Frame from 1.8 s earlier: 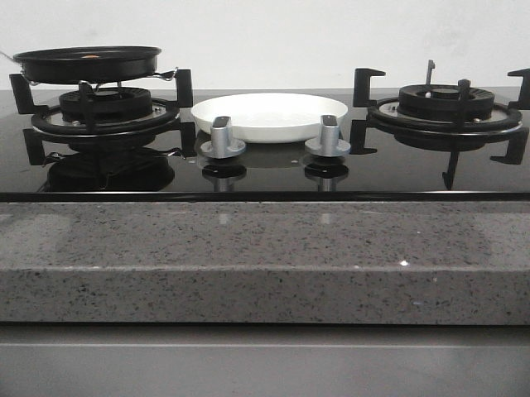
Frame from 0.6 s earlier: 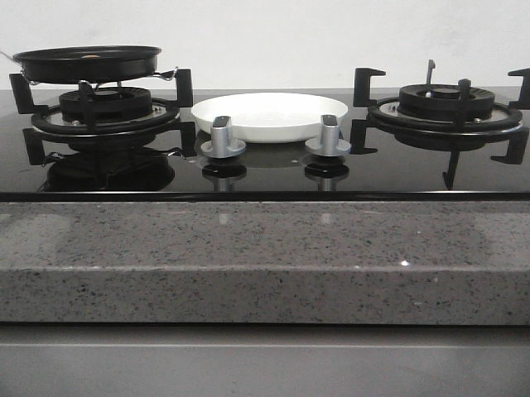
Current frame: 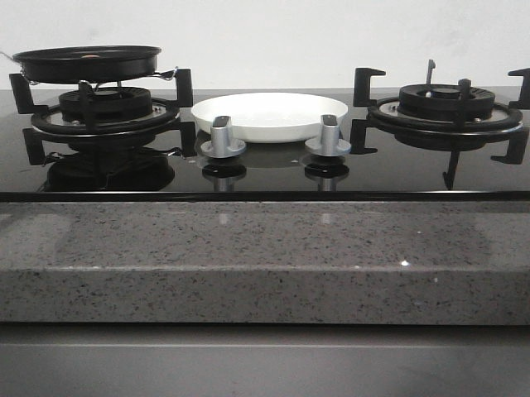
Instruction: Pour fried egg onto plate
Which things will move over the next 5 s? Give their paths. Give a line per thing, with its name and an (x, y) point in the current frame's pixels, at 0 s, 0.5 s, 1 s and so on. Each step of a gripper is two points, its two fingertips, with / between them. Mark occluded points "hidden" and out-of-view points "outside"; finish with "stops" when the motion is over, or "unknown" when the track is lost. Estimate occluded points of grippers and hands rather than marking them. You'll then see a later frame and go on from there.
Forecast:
robot's right gripper: outside outside outside outside outside (396, 23)/(443, 29) (353, 54)/(389, 64) (335, 80)/(362, 88) (332, 102)/(357, 108) (334, 103)/(354, 108) (335, 106)/(353, 111)

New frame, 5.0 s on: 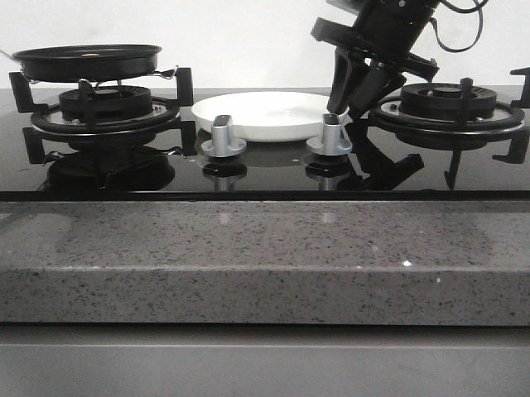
white plate: (270, 117) (275, 122) (277, 93) (268, 70) (259, 46) (261, 80) (265, 114) stops
robot's right gripper: (335, 106)/(353, 111) (341, 111)/(344, 112) (344, 82)/(346, 83) outside outside (362, 88)/(365, 89) (361, 103)/(364, 104) stops

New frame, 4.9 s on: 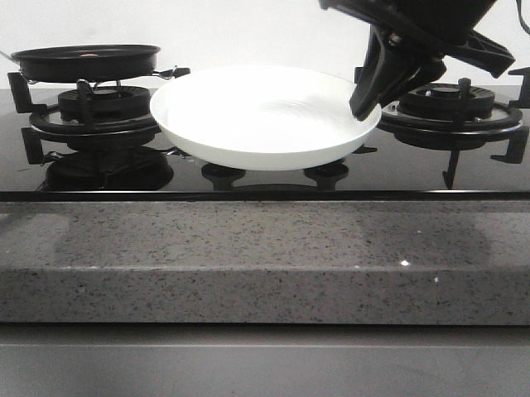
black frying pan: (87, 65) (87, 65) (87, 65) (87, 65) (87, 65) (87, 64) (86, 62) (84, 38) (84, 10) hidden (216, 3)
fried egg: (89, 60) (89, 60) (89, 60) (89, 60) (89, 60) (89, 59) (88, 58) (83, 34) (81, 6) hidden (209, 9)

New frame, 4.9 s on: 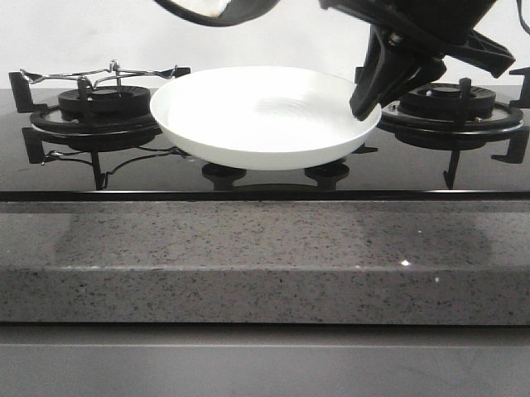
black frying pan: (215, 3) (223, 2) (231, 1) (198, 16) (147, 38) (100, 57) (99, 60) stops
fried egg: (203, 3) (247, 44) (291, 84) (303, 100) (301, 104) (299, 108) stops

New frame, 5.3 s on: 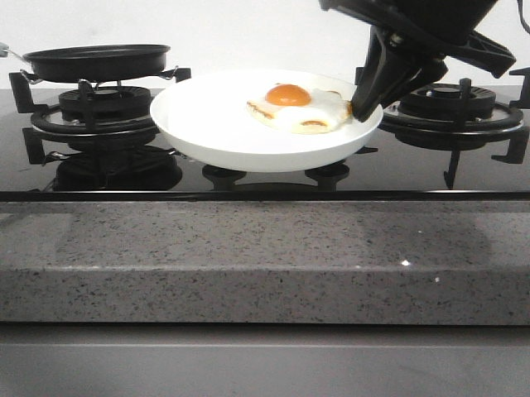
white plate: (266, 120) (266, 120) (260, 80) (271, 92) (270, 113) (268, 119) stops
fried egg: (299, 108) (299, 108) (291, 72) (297, 86) (295, 106) (292, 113) stops
robot's right gripper: (362, 105)/(365, 106) (362, 104)/(365, 105) (343, 39)/(345, 40) (345, 79)/(347, 79) (336, 94)/(351, 98) (347, 43)/(372, 52) outside/(523, 6) outside outside outside outside

